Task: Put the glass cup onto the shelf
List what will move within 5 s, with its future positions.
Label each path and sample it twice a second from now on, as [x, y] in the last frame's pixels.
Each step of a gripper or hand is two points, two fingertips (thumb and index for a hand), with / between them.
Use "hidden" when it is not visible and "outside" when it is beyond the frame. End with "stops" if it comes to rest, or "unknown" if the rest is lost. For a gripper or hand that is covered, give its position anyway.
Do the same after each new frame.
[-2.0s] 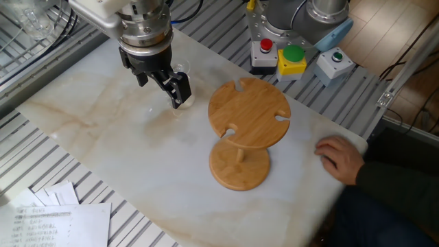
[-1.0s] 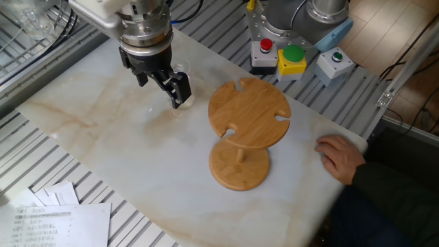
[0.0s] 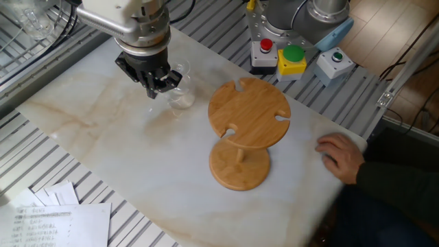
hand on the right: [322, 157]/[316, 149] [322, 158]/[316, 151] [322, 158]/[316, 153] [322, 158]/[317, 154] [322, 158]/[318, 154] [322, 159]/[317, 154] [312, 158]/[306, 151] [290, 155]/[284, 147] [288, 153]/[284, 149] stops
gripper: [157, 95]/[153, 94] [155, 93]/[154, 92] [154, 86]/[154, 86] [162, 78]/[144, 74] [174, 69]/[153, 64] [174, 66]/[154, 62] [179, 70]/[157, 64] [187, 62]/[154, 56] [193, 61]/[157, 56] [195, 67]/[160, 64] [192, 74]/[159, 71]

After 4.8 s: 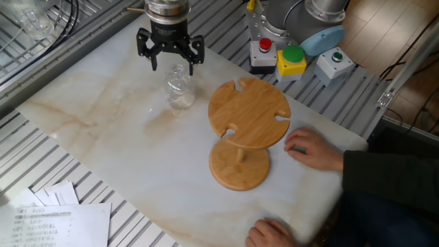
clear wine glass: [180, 85] [180, 85] [180, 85] [181, 85] [182, 83] [180, 77] [173, 68] [161, 74] [147, 95] [144, 112] [157, 122]
wooden glass rack: [246, 132] [246, 132] [246, 132] [246, 132] [246, 132] [246, 132] [246, 132] [247, 129] [235, 113] [210, 95] [194, 87]
hand on the right: [288, 152]/[285, 149] [288, 152]/[285, 149] [288, 152]/[285, 149] [288, 152]/[285, 149] [288, 152]/[284, 147] [282, 154]/[280, 141] [259, 157]/[259, 143] [240, 155]/[235, 153] [227, 138]/[228, 133] [205, 121]/[210, 113] [194, 115]/[199, 106]
gripper: [193, 72]/[159, 69] [191, 77]/[159, 74] [192, 76]/[163, 74] [194, 73]/[167, 71] [194, 73]/[169, 71] [193, 71]/[169, 68] [188, 56]/[160, 53] [183, 52]/[151, 50] [172, 73]/[138, 71] [169, 88]/[132, 87] [171, 100]/[134, 98]

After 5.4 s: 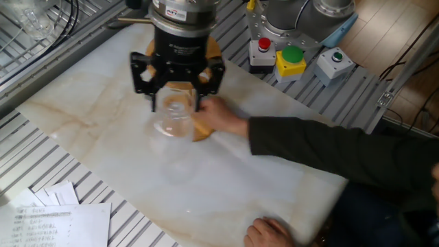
clear wine glass: [172, 127] [199, 121] [216, 111] [222, 102] [219, 96] [213, 92] [209, 90] [206, 88] [204, 87] stops
hand on the right: [191, 115]/[195, 106] [257, 141]/[256, 135] [290, 162]/[290, 157] stops
gripper: [185, 105]/[149, 105] [216, 103]/[180, 103] [235, 92]/[201, 91] [237, 85]/[205, 84] [236, 78]/[205, 78] [231, 74]/[200, 74] [228, 74]/[197, 73] [225, 73]/[193, 72] [220, 71]/[190, 71] [216, 71]/[185, 71] [217, 70]/[186, 70]

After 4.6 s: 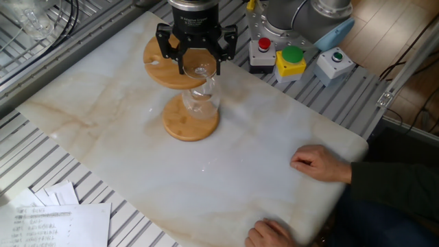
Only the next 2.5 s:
gripper: [216, 71]/[185, 71] [217, 70]/[186, 70] [216, 70]/[184, 70] [221, 68]/[178, 70] [218, 60]/[193, 57] [210, 46]/[209, 46]

